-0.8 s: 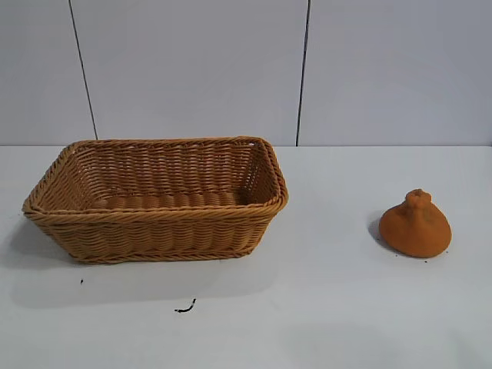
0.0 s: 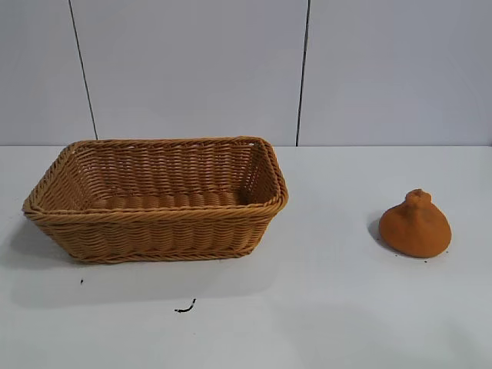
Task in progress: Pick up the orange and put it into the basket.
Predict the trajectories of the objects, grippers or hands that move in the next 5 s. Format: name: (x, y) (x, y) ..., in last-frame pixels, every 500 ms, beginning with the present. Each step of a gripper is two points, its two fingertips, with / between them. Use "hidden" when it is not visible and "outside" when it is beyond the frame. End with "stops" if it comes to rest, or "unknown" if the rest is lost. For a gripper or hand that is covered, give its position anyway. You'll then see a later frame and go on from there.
knobbed orange: (415, 226) (415, 226) (415, 226) (415, 226) (415, 224) (411, 202) (374, 134) (338, 66) (293, 92) (247, 141) (200, 190)
black robot gripper: outside outside (425, 128)/(490, 131) (409, 169)/(479, 175) (391, 226)/(456, 232) (402, 210)/(432, 199) (364, 143)/(396, 128) (327, 76)/(359, 58) (271, 89)/(315, 72) (212, 121)/(269, 107) (153, 154)/(224, 142)

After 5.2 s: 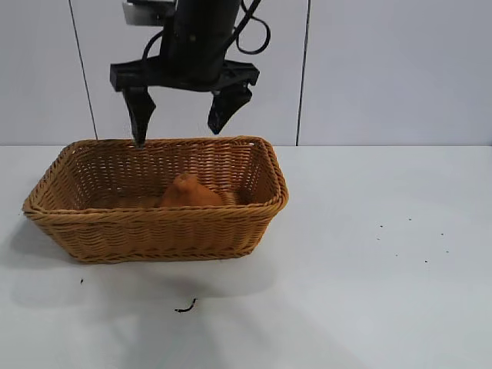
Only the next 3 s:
black robot gripper: (139, 146)/(214, 134) (276, 109)/(341, 105) (370, 100)/(437, 101) (411, 119)/(467, 121) (464, 128)/(490, 132) outside outside

